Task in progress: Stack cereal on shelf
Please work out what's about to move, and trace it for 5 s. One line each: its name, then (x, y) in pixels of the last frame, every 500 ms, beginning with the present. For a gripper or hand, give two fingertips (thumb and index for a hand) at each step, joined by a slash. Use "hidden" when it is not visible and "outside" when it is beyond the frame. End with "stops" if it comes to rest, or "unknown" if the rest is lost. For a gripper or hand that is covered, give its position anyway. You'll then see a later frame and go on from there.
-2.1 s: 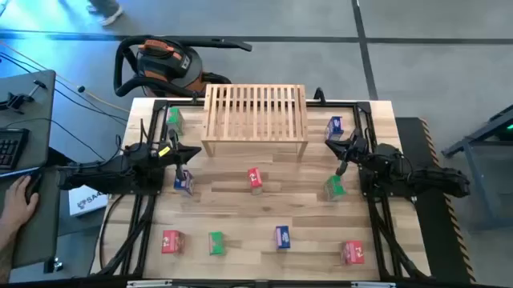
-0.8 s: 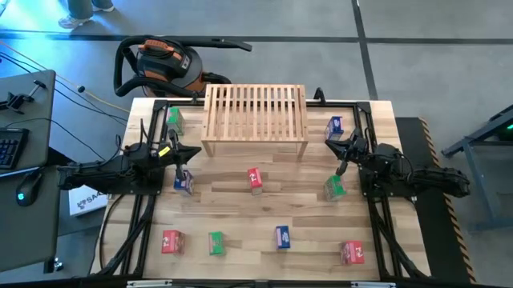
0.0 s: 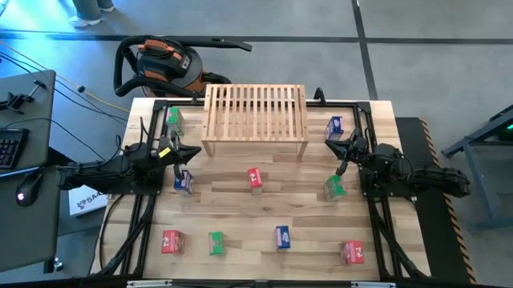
robot's left gripper: (201, 149)/(201, 149) (199, 145)/(199, 145) (204, 154)/(204, 154) (226, 156)/(226, 156) (234, 171)/(234, 172) (239, 188)/(239, 189) (246, 196)/(246, 196) (250, 194)/(250, 194) (246, 191)/(246, 191) (239, 180)/(239, 180) (245, 181)/(245, 181)

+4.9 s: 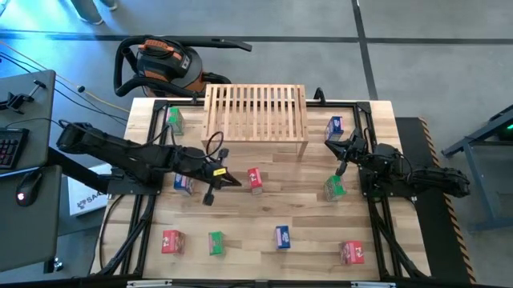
robot's left gripper: (242, 184)/(242, 184) (258, 173)/(258, 173) (265, 179)/(264, 181) (261, 175)/(256, 186) (258, 176)/(249, 188) (260, 173)/(251, 183) (260, 174)/(251, 184) (257, 176)/(250, 187) (258, 177)/(250, 188) (257, 178)/(249, 187) (250, 171)/(247, 176)

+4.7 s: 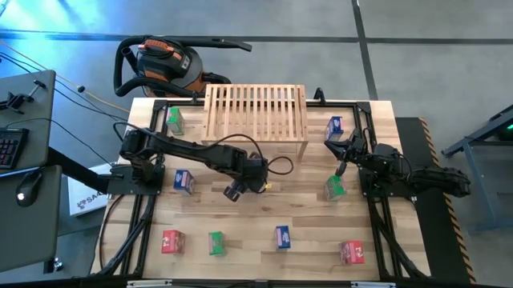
red cereal box: hidden (256, 138) (249, 113) (244, 91) (244, 93) (243, 94) stops
robot's left gripper: (253, 177)/(248, 184) (252, 153)/(250, 158) (236, 92)/(237, 97) (236, 88)/(236, 94) (238, 85)/(238, 93) (238, 85)/(239, 94) (239, 82)/(240, 92) (242, 86)/(244, 96) (239, 77)/(241, 88) (239, 107)/(239, 109) (240, 112)/(240, 112)

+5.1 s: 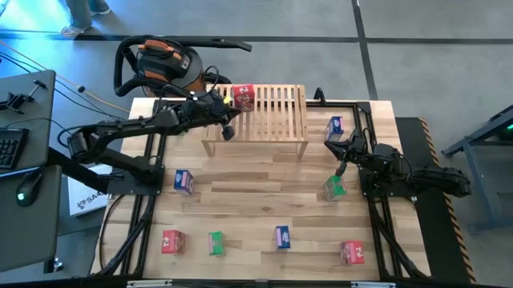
red cereal box: (243, 98) (245, 91) (244, 88) stops
blue cereal box: (334, 130) (334, 130) (334, 130) (334, 130) (334, 130) (334, 130) (334, 130) (334, 130) (334, 130) (335, 127) (331, 102)
robot's left gripper: (241, 111)/(241, 111) (247, 105)/(247, 105) (245, 98)/(245, 98) (243, 99)/(243, 99) (248, 105)/(248, 105) (237, 111)/(237, 111) (233, 114)/(233, 114) stops
robot's right gripper: (324, 142)/(324, 142) (324, 142)/(324, 142) (324, 142)/(324, 142) (324, 142)/(324, 142) (327, 139)/(327, 139) (339, 124)/(342, 123) (332, 124)/(347, 123) (331, 126)/(346, 126) (331, 127)/(342, 128) (333, 126)/(340, 125) (332, 96)/(339, 93)

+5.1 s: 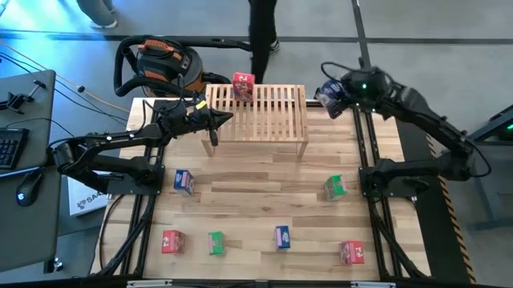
blue cereal box: (329, 96) (289, 95) (272, 89) (271, 87) (270, 84) (270, 84) (271, 85) (271, 84) (270, 83) (269, 83) (265, 84)
orange and black vacuum cleaner: (170, 69) (170, 69) (170, 69) (182, 58) (192, 40) stops
human hand on the left: outside (151, 24)/(160, 29) (148, 45)/(155, 49) (161, 29)/(168, 33) (172, 8)/(179, 10) outside outside outside outside outside outside
human hand on the right: outside (242, 26)/(247, 33) (243, 34)/(248, 41) (251, 28)/(255, 34) (248, 23)/(252, 30) (212, 53)/(213, 61) (176, 84)/(174, 91) (170, 90)/(167, 97) stops
robot's left gripper: (233, 115)/(233, 115) (233, 115)/(233, 115) (233, 115)/(233, 115) (233, 115)/(234, 115) (234, 115)/(234, 115) (233, 113)/(233, 113) (244, 104)/(244, 104) (247, 95)/(247, 95) (248, 94)/(248, 94) (250, 100)/(250, 100) (238, 108)/(238, 108)
robot's right gripper: (328, 93)/(334, 88) (286, 96)/(288, 89) (271, 90)/(272, 84) (270, 89)/(271, 80) (268, 82)/(270, 71) (294, 83)/(296, 76) (289, 86)/(289, 85) (282, 83)/(282, 82) (278, 83)/(278, 83) (281, 89)/(281, 88) (274, 91)/(275, 91)

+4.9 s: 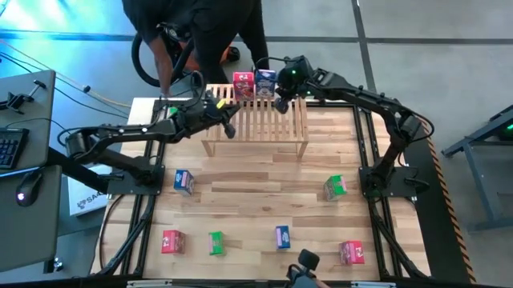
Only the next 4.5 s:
orange and black vacuum cleaner: (191, 43) (191, 43) (191, 43) (191, 43) (191, 43) (191, 43) (200, 39) (224, 31) (257, 20) (291, 8)
human hand on the right: (169, 92)/(166, 98) (171, 92)/(167, 98) (172, 93)/(169, 98) (171, 92)/(168, 98) (171, 91)/(168, 97) (181, 77)/(181, 83) (195, 61)/(200, 66) (210, 58)/(215, 63) (242, 37)/(246, 42) (274, 16)/(278, 20)
robot's left gripper: (241, 107)/(241, 107) (234, 114)/(234, 114) (230, 111)/(230, 111) (240, 105)/(240, 105) (244, 100)/(244, 100) (235, 119)/(235, 119) (227, 131)/(227, 131) stops
robot's right gripper: (275, 92)/(275, 92) (277, 92)/(277, 91) (275, 82)/(275, 82) (276, 81)/(276, 81) (280, 85)/(280, 85) (282, 113)/(282, 113) (309, 157)/(309, 156) (329, 182)/(342, 178) (332, 189)/(346, 186) (328, 192)/(338, 189)

